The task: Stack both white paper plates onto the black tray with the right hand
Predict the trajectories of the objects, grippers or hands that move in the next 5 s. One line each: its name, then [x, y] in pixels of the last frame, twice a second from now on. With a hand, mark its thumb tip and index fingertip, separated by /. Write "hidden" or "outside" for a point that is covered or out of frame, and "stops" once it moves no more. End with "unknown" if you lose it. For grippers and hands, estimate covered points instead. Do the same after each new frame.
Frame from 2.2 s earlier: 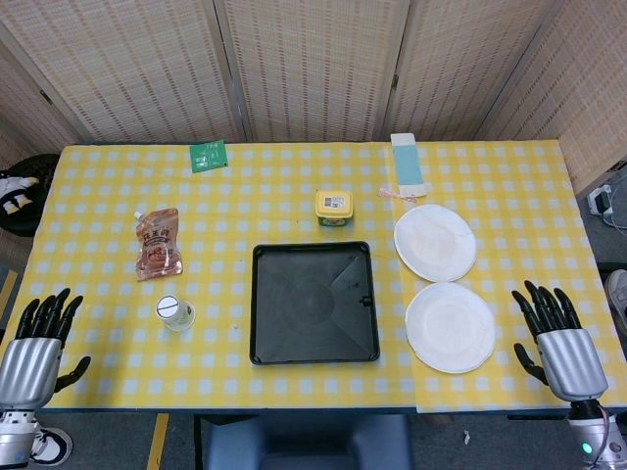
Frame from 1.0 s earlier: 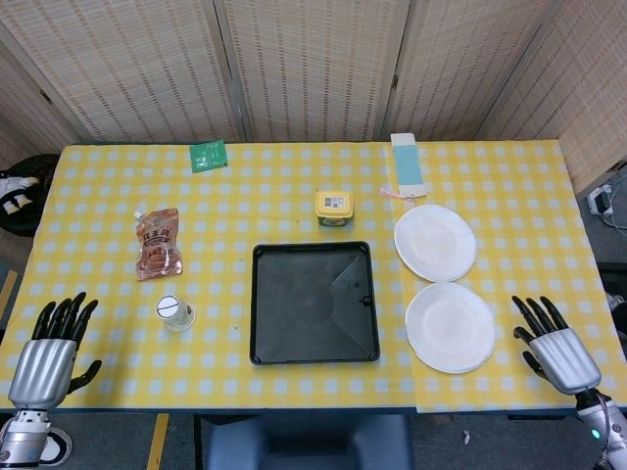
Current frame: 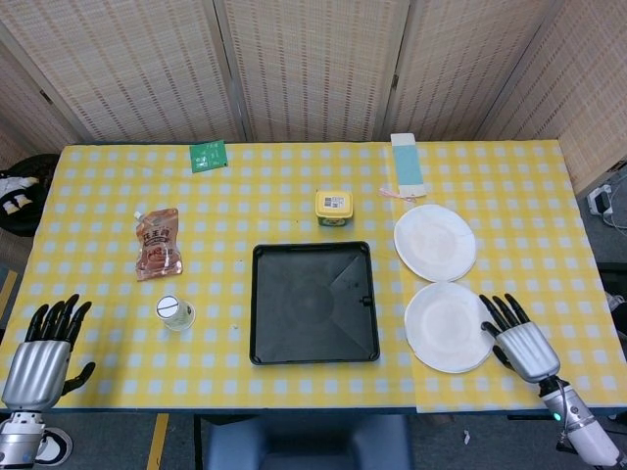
white paper plate: [450, 327] [449, 326] [446, 325] [439, 319] [418, 309] [351, 300] [310, 304] [312, 301] [317, 300] stops
left robot hand: [93, 363]/[90, 303] [91, 363]/[87, 303] [88, 362]/[83, 302] [85, 358]/[81, 302] [84, 358]/[79, 301] [80, 357]/[73, 300] [73, 357]/[64, 299] stops
right robot hand: [494, 347]/[483, 328] [488, 349]/[477, 329] [483, 349]/[479, 339] [480, 345]/[482, 340] [464, 336]/[465, 330] [397, 316]/[395, 311] [351, 309]/[346, 306] [351, 305]/[345, 301] [355, 303]/[344, 291] [361, 307]/[328, 266] [371, 325]/[335, 274]

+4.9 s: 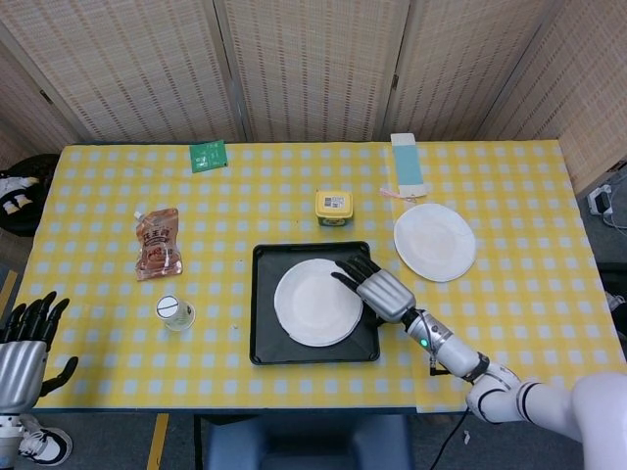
right robot hand: [369, 324]/[332, 274] [404, 310]/[381, 266] [435, 300]/[427, 267] [443, 294]/[441, 270] [445, 287]/[444, 269] [445, 287]/[444, 271] [444, 286]/[442, 271] [442, 281]/[440, 269] [441, 278]/[440, 267] [441, 273]/[441, 268] [442, 265]/[443, 259]

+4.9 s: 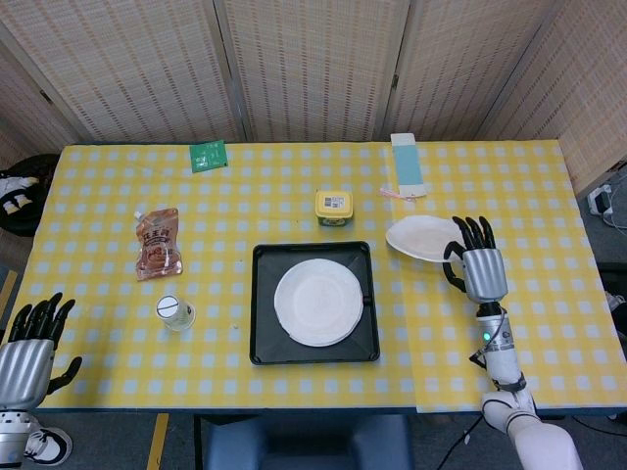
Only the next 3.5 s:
white paper plate: [429, 239] [408, 244] [346, 274] [319, 277] [318, 283] [320, 287] [319, 299] [320, 299]
left robot hand: [80, 357]/[73, 301] [80, 357]/[73, 301] [73, 356]/[66, 299] [68, 356]/[57, 298] [69, 359]/[58, 300] [72, 360]/[62, 301] [72, 360]/[63, 302] [76, 359]/[70, 301]
right robot hand: [445, 263]/[446, 258] [430, 271]/[431, 264] [378, 298]/[377, 292] [348, 299]/[346, 293] [346, 304]/[344, 298] [353, 311]/[339, 290] [359, 344]/[329, 292] [397, 333]/[378, 280]

